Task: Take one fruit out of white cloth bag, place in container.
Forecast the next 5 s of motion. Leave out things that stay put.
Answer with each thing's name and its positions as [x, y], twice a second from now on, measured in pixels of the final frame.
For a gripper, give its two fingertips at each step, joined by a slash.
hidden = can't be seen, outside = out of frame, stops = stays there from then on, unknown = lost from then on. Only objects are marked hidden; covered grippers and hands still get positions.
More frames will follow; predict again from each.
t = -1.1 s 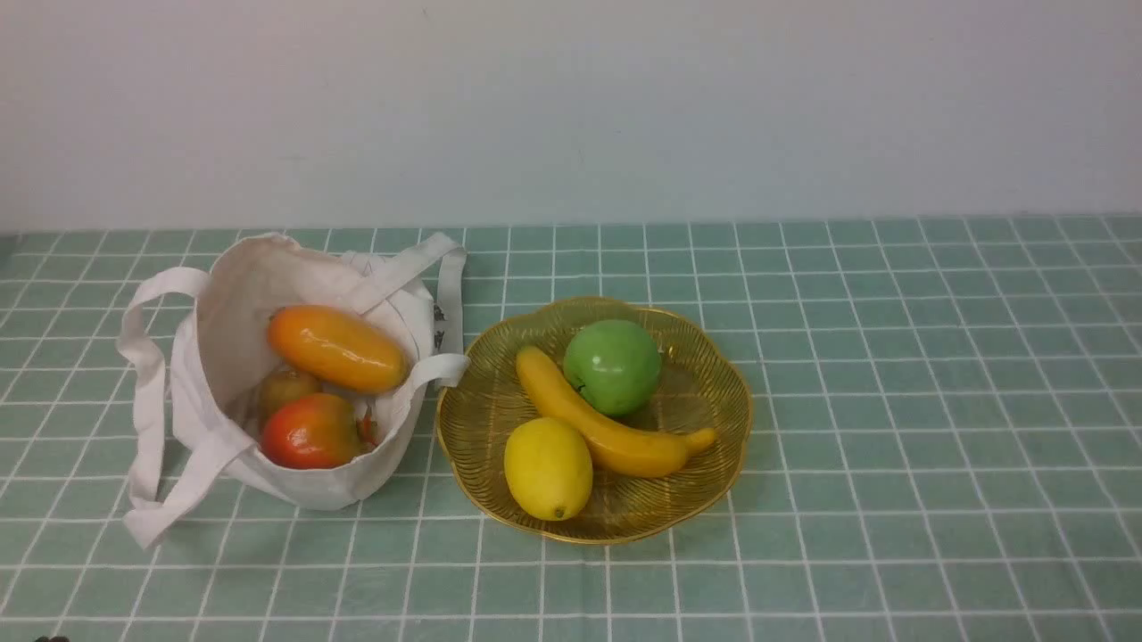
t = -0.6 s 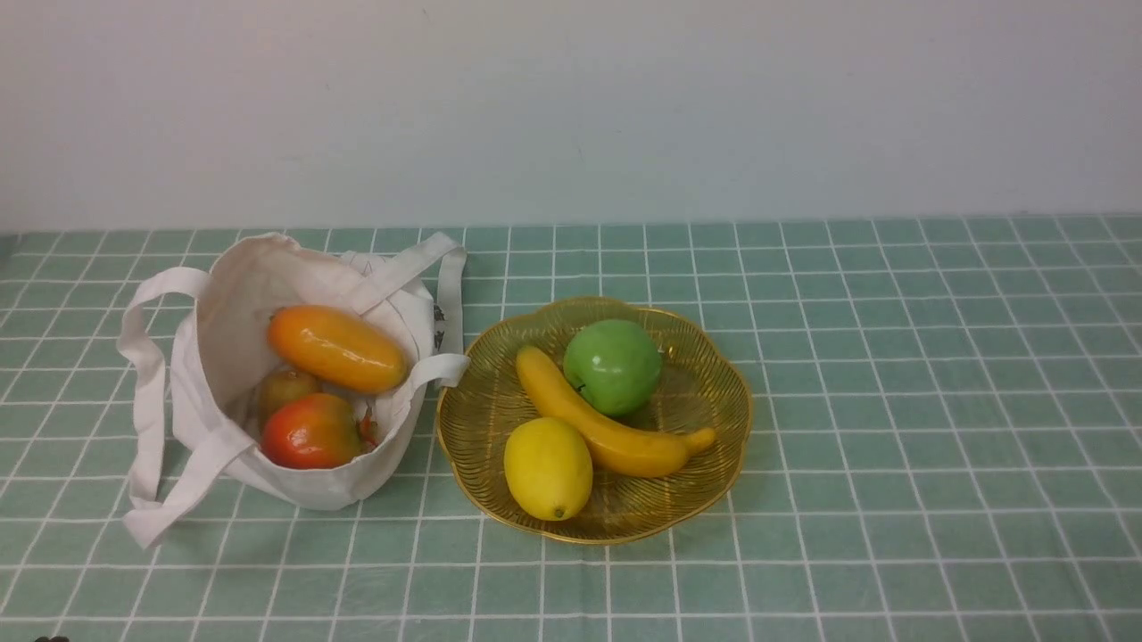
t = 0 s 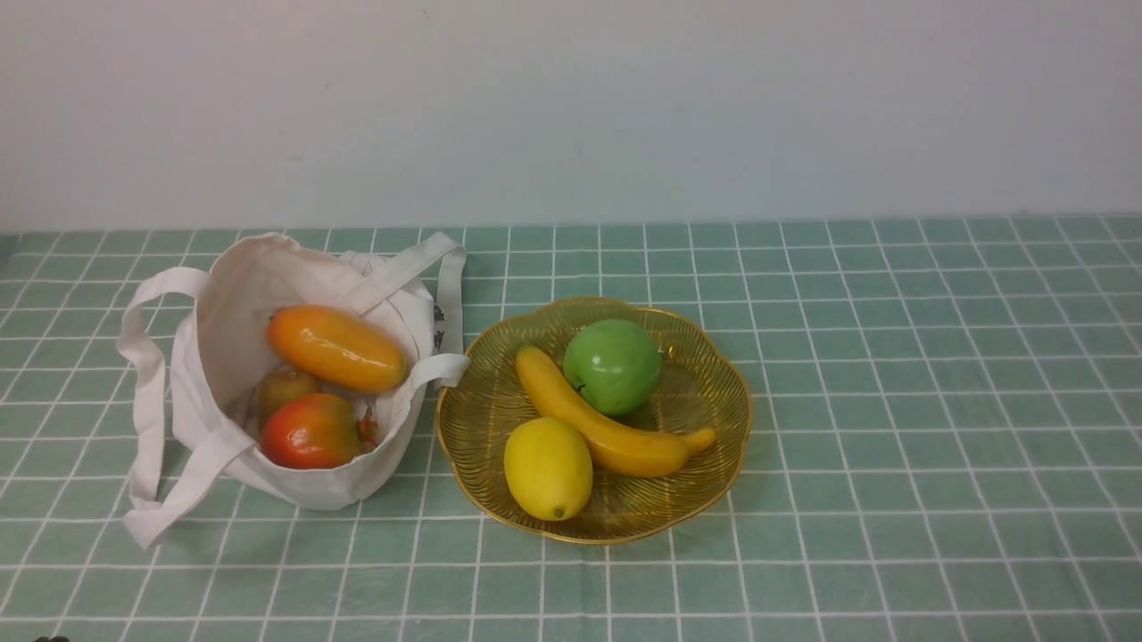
red pomegranate: [312, 435] [312, 435] [312, 435] [312, 435] [312, 435] [312, 437] [312, 441] [314, 432] [364, 335] [567, 389] [627, 447]
robot's left gripper: outside outside [166, 611]/[166, 611] [169, 537]/[169, 537] [286, 389]/[306, 393] [293, 391]/[369, 411] [289, 407]/[359, 432] [288, 418]/[350, 442] [324, 287]/[395, 297] [551, 344]/[612, 344] [602, 369]/[682, 360]

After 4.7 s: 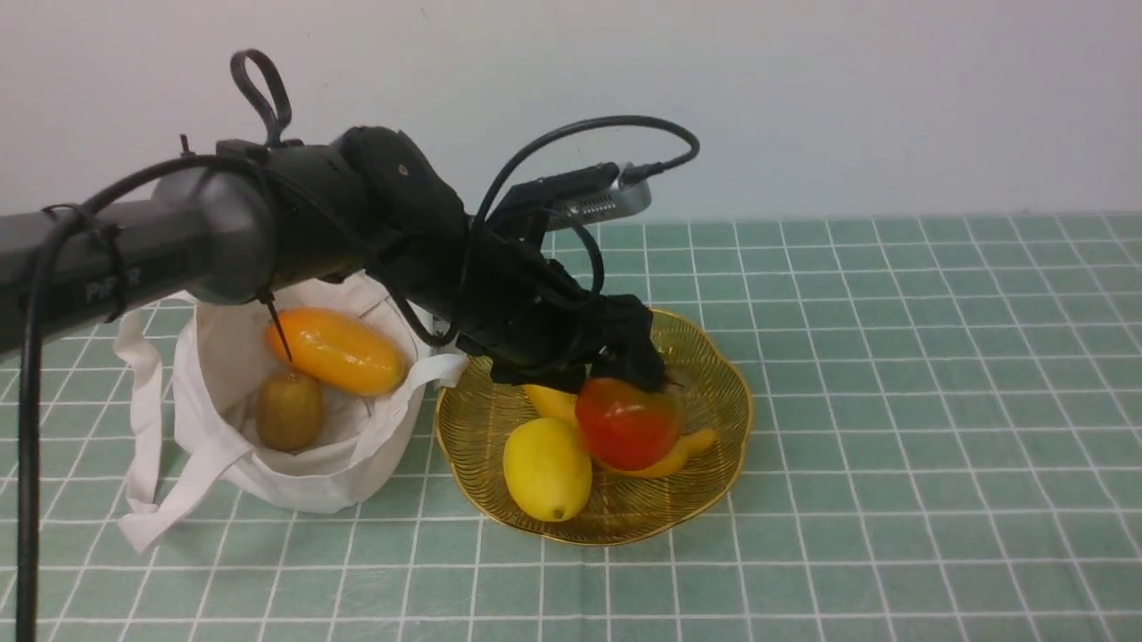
red pomegranate: [628, 421] [625, 470] [625, 480] stops
green apple: hidden [619, 364] [636, 366] [658, 368] [669, 366] stops
robot's left gripper: [592, 381]/[657, 379] [603, 343]/[679, 336] [539, 259]/[539, 259] [332, 440]/[332, 440] [179, 487]/[179, 487] [161, 558]/[161, 558] [61, 623]/[61, 623] outside stops

